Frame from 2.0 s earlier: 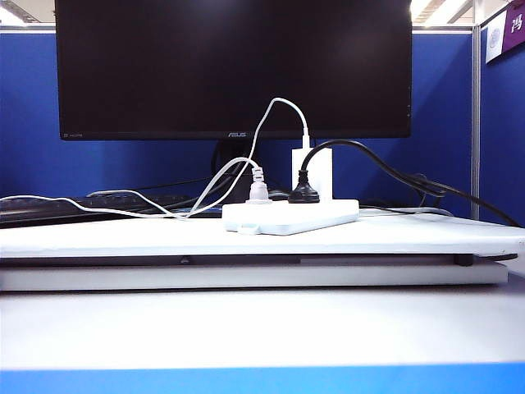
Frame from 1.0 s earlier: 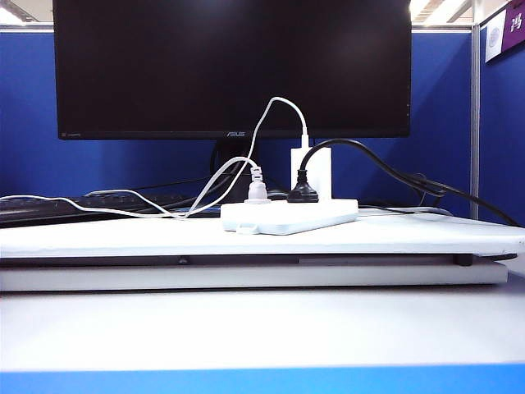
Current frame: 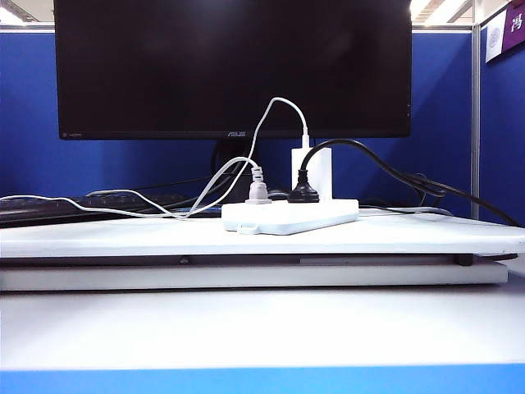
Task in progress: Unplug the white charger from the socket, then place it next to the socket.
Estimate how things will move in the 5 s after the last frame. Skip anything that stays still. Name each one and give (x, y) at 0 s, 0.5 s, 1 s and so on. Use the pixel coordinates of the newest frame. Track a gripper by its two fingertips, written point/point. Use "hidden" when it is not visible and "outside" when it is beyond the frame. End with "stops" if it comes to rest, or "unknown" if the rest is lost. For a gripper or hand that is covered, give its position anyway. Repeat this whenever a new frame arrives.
robot's left gripper: outside (188, 26)/(188, 26) (217, 40)/(217, 40) (215, 45)/(215, 45) (215, 51)/(215, 51) (215, 51)/(215, 51) (216, 52)/(216, 52) (249, 95)/(249, 95) (271, 136)/(271, 136) (273, 141)/(273, 141) (274, 139)/(274, 139)
robot's right gripper: outside (343, 70)/(343, 70) (323, 105)/(354, 115) (321, 107)/(348, 116) (310, 109)/(336, 117) (286, 139)/(311, 146) (299, 158)/(325, 159) (305, 159)/(321, 159) (306, 159)/(320, 159) (297, 155)/(317, 155) (300, 159)/(314, 159)

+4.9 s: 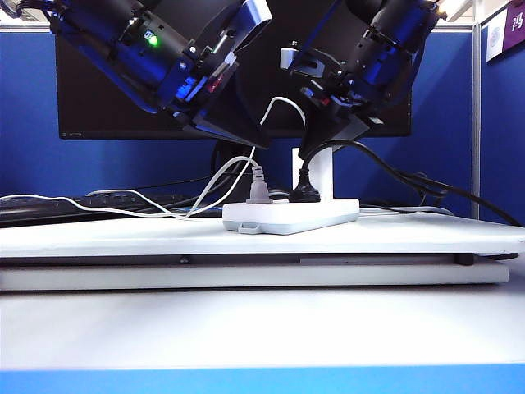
robot's left gripper: (273, 140)/(273, 140) (274, 139)/(274, 139) (274, 164)/(274, 164) (275, 173)/(275, 173) (283, 176)/(283, 176) (282, 182)/(282, 182) (283, 199)/(283, 199) (287, 200)/(287, 200) (286, 200)/(286, 200) (288, 203)/(288, 203) (291, 203)/(291, 203)

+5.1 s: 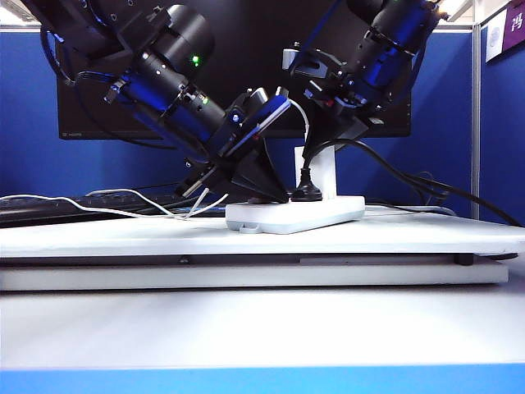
white charger: (315, 172) (316, 169) (316, 161) (316, 157) (315, 155) (315, 152) (314, 148) (289, 110) (288, 101) (310, 105) (303, 58)
white power strip: (295, 214) (296, 212) (297, 206) (298, 204) (297, 202) (297, 200) (298, 198) (298, 209) (299, 214) stops
robot's left gripper: (291, 203)/(291, 203) (291, 202)/(291, 202) (293, 198)/(293, 198) (293, 198)/(293, 198) (294, 197)/(294, 197) (294, 196)/(294, 196) (294, 195)/(294, 195) (294, 204)/(294, 204) (297, 202)/(297, 202) (299, 189)/(299, 189) (265, 27)/(265, 27)
robot's right gripper: (296, 152)/(309, 153) (296, 149)/(309, 150) (297, 134)/(310, 136) (294, 132)/(307, 134) (293, 130)/(305, 132) (290, 123)/(303, 127) (290, 118)/(303, 121) (264, 57)/(275, 64) (281, 81)/(293, 85) (301, 83)/(314, 86) (297, 33)/(311, 40)

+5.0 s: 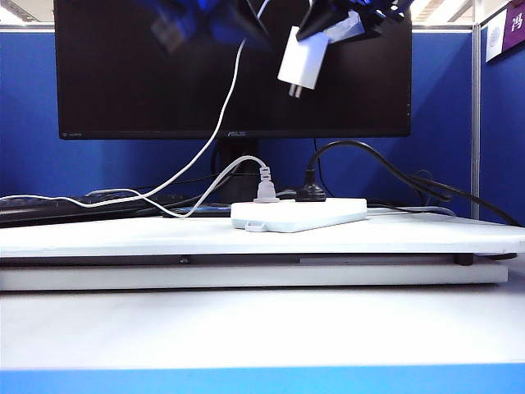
white charger: (303, 57) (251, 44) (185, 95) (181, 177) (178, 193) (174, 200) (184, 213) (187, 218) stops
robot's left gripper: (263, 23)/(263, 23) outside outside outside outside outside outside outside outside stops
robot's right gripper: (297, 33)/(311, 40) (245, 9)/(259, 27) (187, 62)/(202, 84) (178, 154)/(195, 172) (168, 139)/(208, 185) (186, 84)/(220, 127) (209, 88)/(248, 118) (235, 91)/(275, 109) (254, 61)/(254, 62) outside outside

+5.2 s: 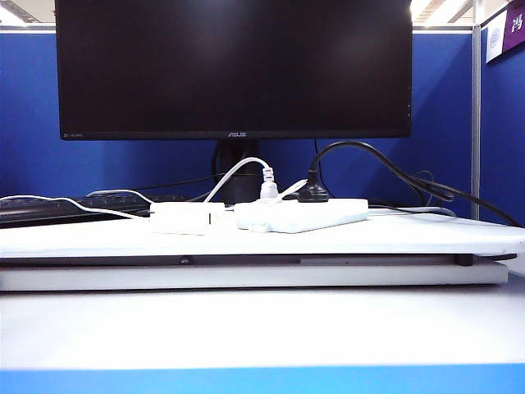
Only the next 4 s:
robot's right gripper: outside (515, 147)/(515, 147) (523, 226)/outside (516, 228)/(516, 228) (523, 225)/(523, 225) (523, 224)/(523, 224) outside outside outside

